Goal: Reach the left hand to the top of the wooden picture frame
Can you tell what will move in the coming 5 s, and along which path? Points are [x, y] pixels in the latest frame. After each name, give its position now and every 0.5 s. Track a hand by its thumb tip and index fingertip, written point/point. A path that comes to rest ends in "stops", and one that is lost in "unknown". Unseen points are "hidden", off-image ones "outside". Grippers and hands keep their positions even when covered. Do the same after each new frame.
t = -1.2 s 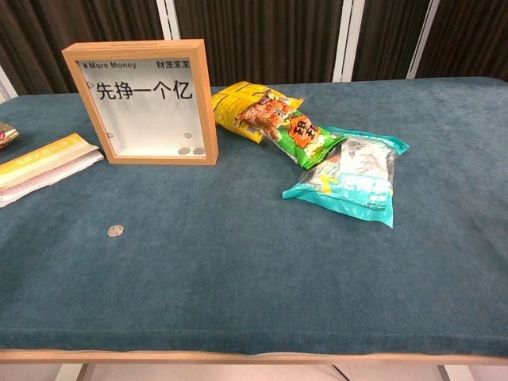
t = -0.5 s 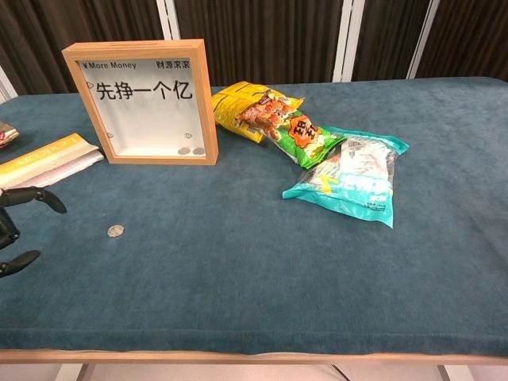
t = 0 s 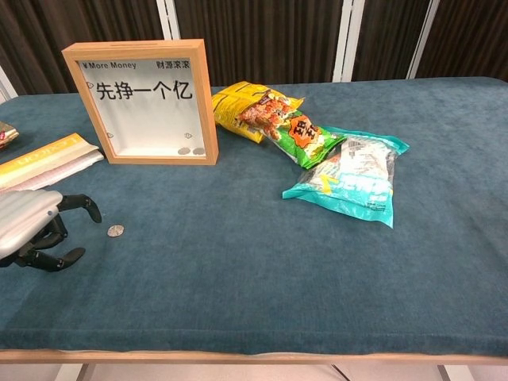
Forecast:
silver coin: [116, 231] [116, 231] [116, 231] [116, 231] [116, 227] [113, 227] [109, 225] [98, 175] [96, 74] [115, 15] [132, 11]
robot hand: [84, 250]/[99, 221] [96, 247]/[108, 222] [102, 241]/[109, 228] [107, 240]/[114, 228] [111, 237]/[118, 226] [111, 232]/[114, 226] [110, 227]/[109, 224] [98, 178]/[100, 174] [99, 78]/[98, 70] [120, 19]/[117, 12] [135, 15]/[134, 8]

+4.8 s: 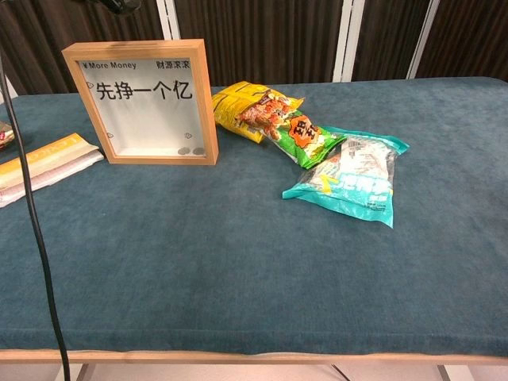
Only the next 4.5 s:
silver coin: [133, 2] [132, 25] [130, 34] [135, 35] [135, 34] [140, 46] [155, 98] [171, 151] stops
robot hand: [136, 6]/[133, 0] [133, 29]/[134, 19] [129, 40]/[132, 28] [133, 42]/[136, 28] [133, 42]/[136, 27] [133, 43]/[139, 29] [133, 42]/[142, 32] [122, 27]/[130, 20] [105, 5]/[111, 0] outside

